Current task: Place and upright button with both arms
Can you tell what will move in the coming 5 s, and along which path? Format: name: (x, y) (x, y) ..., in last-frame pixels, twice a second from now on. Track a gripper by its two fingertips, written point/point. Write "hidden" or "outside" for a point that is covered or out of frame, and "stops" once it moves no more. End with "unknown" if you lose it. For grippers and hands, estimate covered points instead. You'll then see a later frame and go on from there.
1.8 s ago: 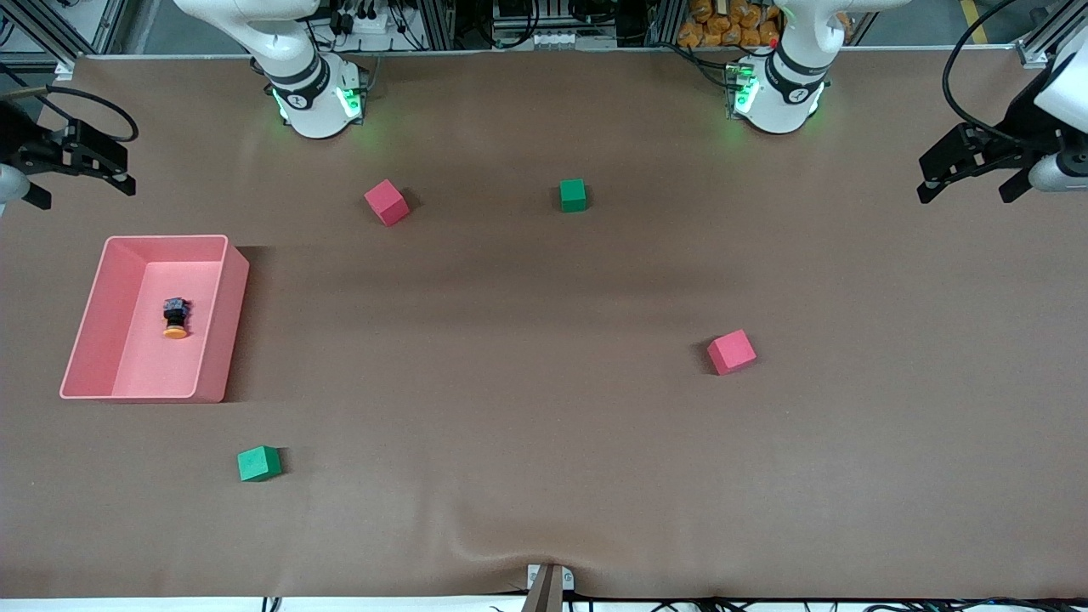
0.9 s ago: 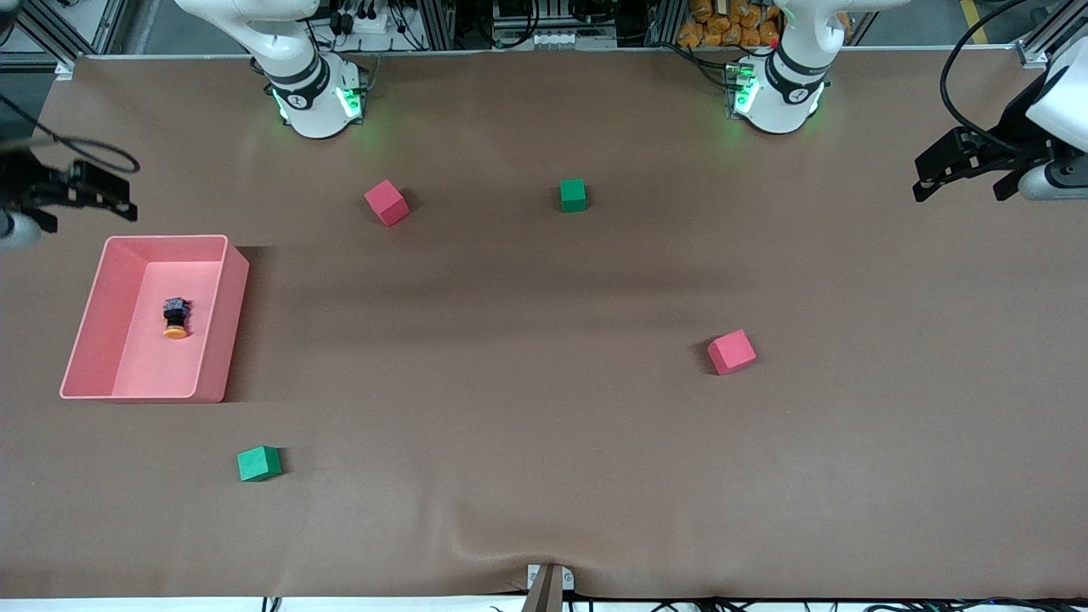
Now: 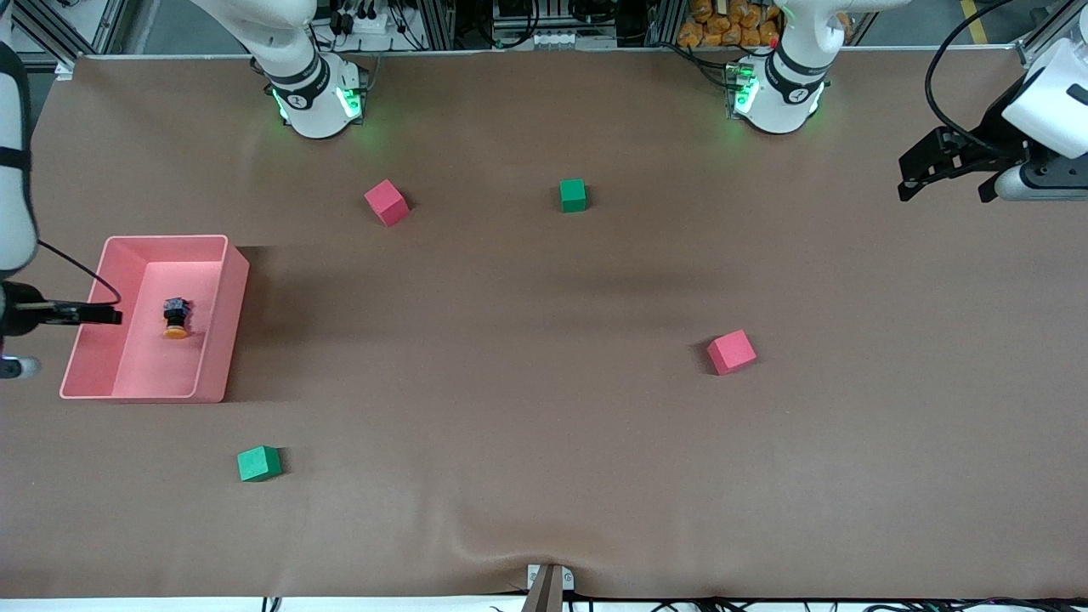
black push button with orange cap: (175, 318) (175, 318) (175, 318) (175, 318) (174, 318) (162, 318) (131, 319) (189, 326) (337, 338) (459, 332) (539, 316)
robot's left gripper: (903, 196)/(977, 196) (893, 194)/(968, 195) (903, 198)/(977, 198) (934, 204)/(1008, 200) (942, 205)/(1017, 200) (942, 211)/(1016, 207) (946, 219)/(1021, 215) (952, 217)/(1028, 212) (951, 214)/(1027, 210) (944, 213)/(1020, 209) (910, 213)/(985, 213)
robot's right gripper: (65, 317)/(118, 318) (104, 330)/(152, 327) (132, 331)/(176, 326) (147, 334)/(190, 329) (162, 335)/(188, 332) (162, 337)/(181, 336) (131, 341)/(150, 338) (149, 351)/(171, 350) (328, 360)/(350, 363) (479, 360)/(500, 361) (532, 333)/(551, 335)

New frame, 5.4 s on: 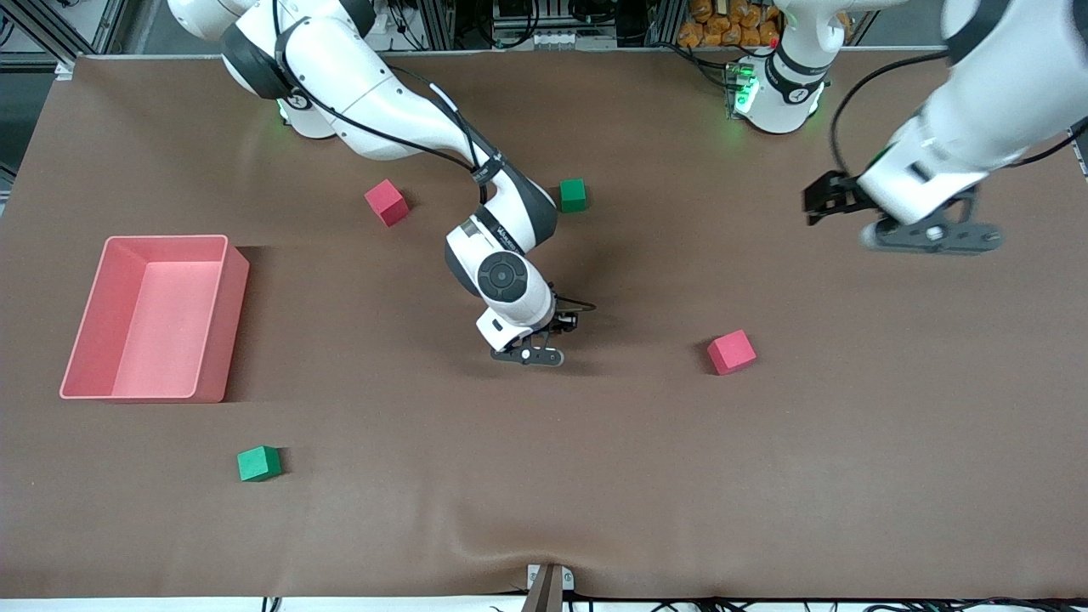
robot's left gripper: (814, 220)/(881, 224) (735, 253)/(793, 260) (651, 283)/(703, 288) (576, 305)/(625, 306) (547, 317)/(592, 316) (538, 312)/(580, 309) (537, 308)/(575, 306) (535, 306)/(572, 304) (535, 307)/(568, 305) (541, 307)/(560, 306) (528, 306)/(548, 305)
robot's right gripper: (540, 327)/(559, 328) (523, 340)/(566, 344) (450, 393)/(494, 407) (291, 383)/(335, 408) (145, 329)/(197, 348) (85, 234)/(146, 251) (78, 218)/(140, 231) (53, 220)/(118, 235) (57, 218)/(127, 224) (61, 215)/(132, 217) (60, 215)/(131, 216)

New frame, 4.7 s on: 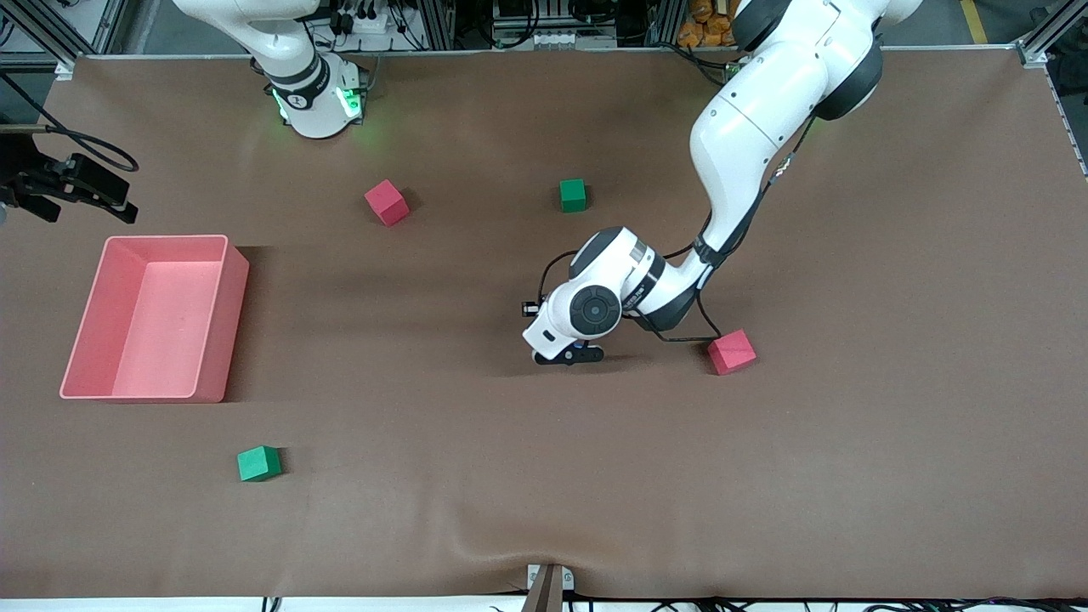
robot's left gripper: (539, 308)/(558, 307) (521, 305)/(542, 304) (513, 314)/(534, 312) (497, 322)/(518, 317) (495, 329)/(516, 326) (504, 337)/(523, 336) (500, 337)/(527, 335) (477, 314)/(520, 308) (456, 268)/(498, 256) (499, 273)/(551, 255) (659, 280)/(721, 260)

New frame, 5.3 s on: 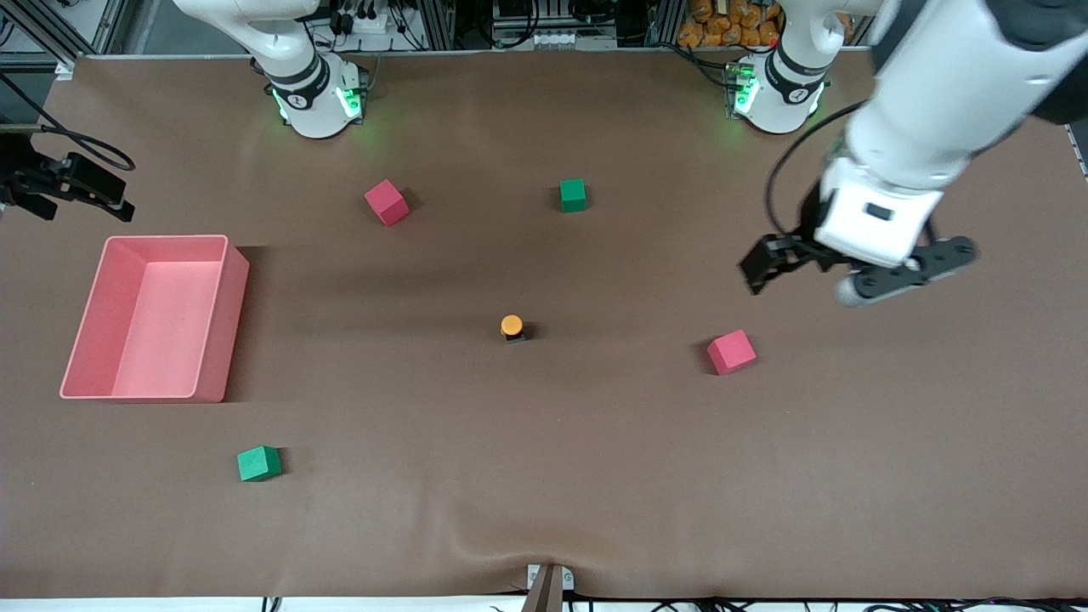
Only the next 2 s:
robot's left gripper: (752, 289)/(815, 267) (889, 265)/(962, 252) (934, 232)/(1010, 219) (929, 195)/(1001, 184) (913, 186)/(987, 178)

